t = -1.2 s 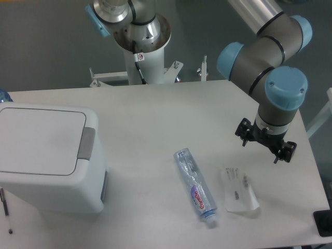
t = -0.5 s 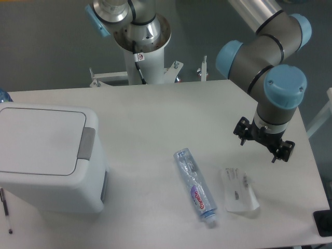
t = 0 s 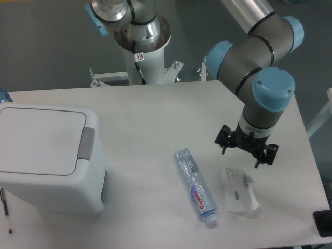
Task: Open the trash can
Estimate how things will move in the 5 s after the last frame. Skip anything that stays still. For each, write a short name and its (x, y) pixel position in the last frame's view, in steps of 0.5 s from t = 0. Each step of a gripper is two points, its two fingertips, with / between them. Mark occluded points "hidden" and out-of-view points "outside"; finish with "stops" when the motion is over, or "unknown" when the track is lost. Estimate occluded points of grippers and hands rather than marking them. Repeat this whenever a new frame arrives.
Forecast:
gripper: (255, 163)/(225, 151) (245, 170)/(213, 165) (229, 172)/(196, 173) (182, 172)/(145, 170) (144, 159)/(105, 151) (130, 149)/(90, 140) (128, 152)/(89, 142) (125, 153)/(87, 143) (128, 152)/(89, 143) (128, 152)/(90, 143) (130, 153)/(92, 144)

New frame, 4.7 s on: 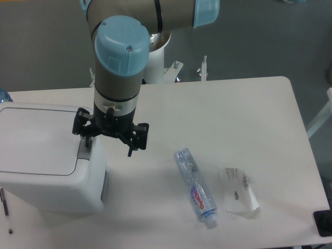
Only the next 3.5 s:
white trash can lid: (39, 141) (32, 134) (5, 114) (4, 127) stops
gripper: (129, 153)/(90, 144) (130, 153)/(92, 144) (130, 153)/(92, 144) (130, 152)/(91, 143) (161, 158)/(121, 151) (226, 161)/(191, 151) (263, 167)/(231, 152) (266, 169)/(235, 155)

